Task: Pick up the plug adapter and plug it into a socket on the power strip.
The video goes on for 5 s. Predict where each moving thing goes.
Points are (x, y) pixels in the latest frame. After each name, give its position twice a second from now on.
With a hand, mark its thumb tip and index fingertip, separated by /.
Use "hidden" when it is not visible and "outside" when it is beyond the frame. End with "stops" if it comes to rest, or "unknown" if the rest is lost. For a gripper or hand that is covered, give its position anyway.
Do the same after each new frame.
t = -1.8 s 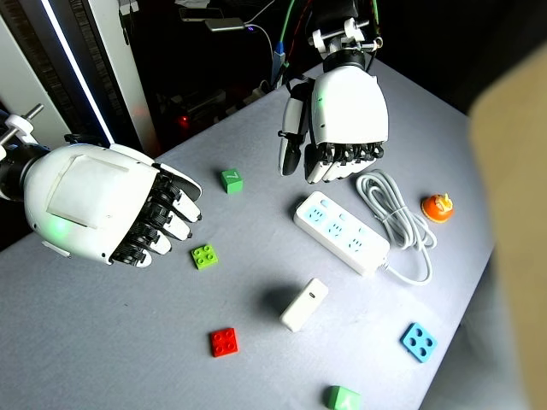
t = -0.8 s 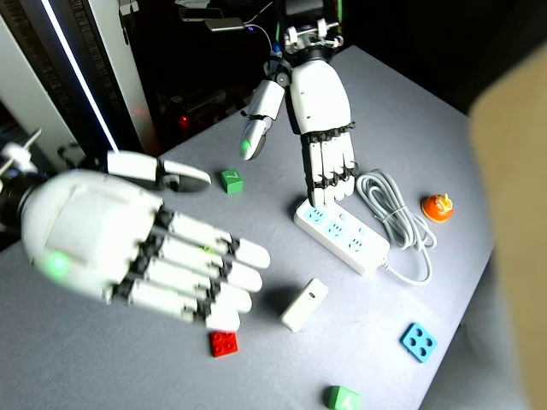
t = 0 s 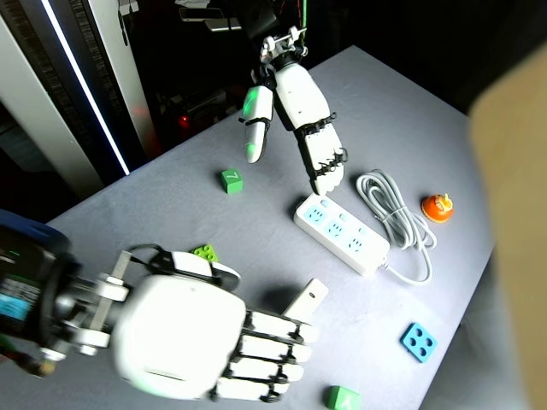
left robot hand: (239, 280)/(316, 335) (249, 277)/(320, 325) (268, 287)/(334, 333) (278, 290)/(338, 335) (282, 291)/(339, 334) (289, 290)/(348, 333) (293, 287)/(351, 331) (293, 287)/(349, 325) (293, 288)/(342, 319) (291, 288)/(330, 313) (296, 281)/(325, 301)
right robot hand: (252, 161)/(320, 194) (228, 167)/(301, 204) (231, 174)/(301, 213) (233, 178)/(299, 217) (234, 181)/(298, 219) (232, 182)/(298, 219) stops

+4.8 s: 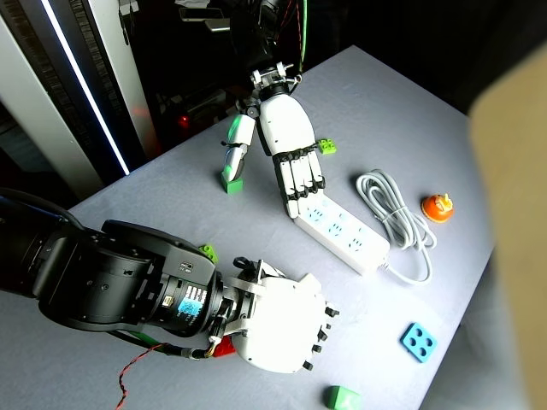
left robot hand: (289, 288)/(318, 308) (307, 271)/(335, 289) (325, 254)/(353, 270) (345, 242)/(373, 255) (371, 245)/(400, 257) (382, 237)/(410, 246) (384, 230)/(412, 239) (380, 223)/(409, 233) (376, 222)/(404, 232) (373, 223)/(401, 232) (369, 221)/(398, 231)

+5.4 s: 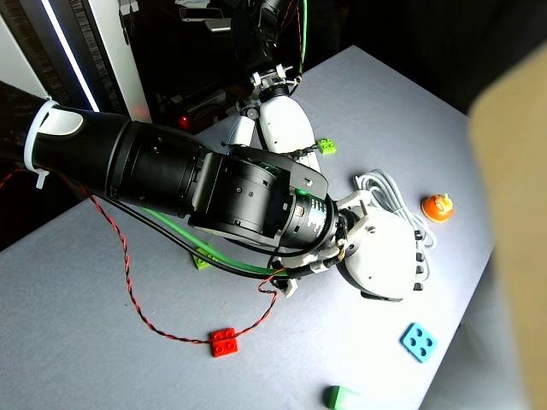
left robot hand: (372, 232)/(401, 242) (373, 222)/(401, 231) (371, 224)/(400, 233) (367, 226)/(397, 235) (364, 223)/(393, 232) (364, 222)/(393, 231) (364, 220)/(392, 228) (363, 220)/(392, 227) (363, 216)/(391, 222) stops

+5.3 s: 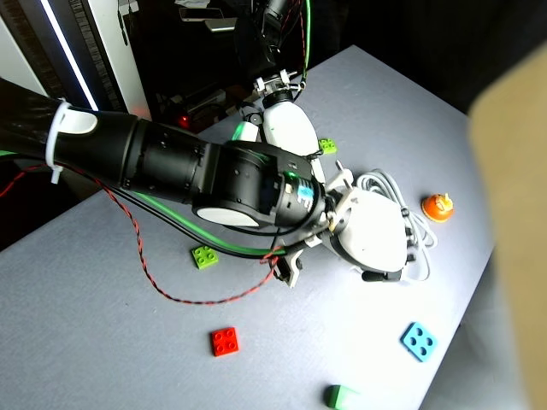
left robot hand: (360, 217)/(388, 223) (361, 218)/(389, 224) (360, 218)/(388, 224) (356, 216)/(385, 222) (353, 216)/(381, 222) (351, 218)/(379, 224) (350, 220)/(379, 226) stops

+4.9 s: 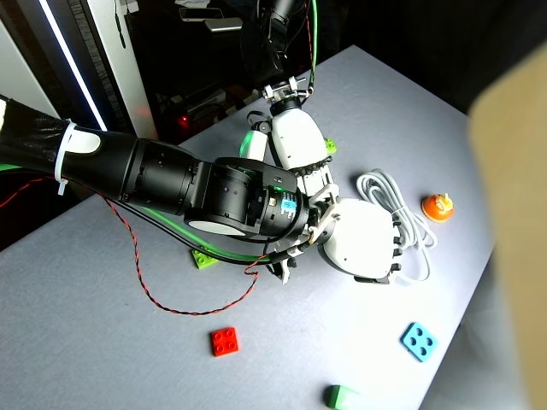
left robot hand: (351, 225)/(379, 231) (349, 223)/(383, 228) (344, 218)/(385, 223) (343, 218)/(385, 224) (342, 216)/(395, 229) (353, 207)/(413, 234) (370, 209)/(441, 265) (346, 229)/(423, 318) (285, 234)/(350, 331) (249, 242)/(281, 309) (213, 249)/(211, 286)
right robot hand: (243, 193)/(309, 220) (245, 193)/(311, 220) (250, 192)/(316, 219) (254, 190)/(320, 217) (255, 190)/(320, 217) (256, 189)/(321, 216) (264, 190)/(331, 217) (282, 191)/(354, 221) (303, 183)/(370, 211) (329, 170)/(374, 181) (355, 158)/(378, 151)

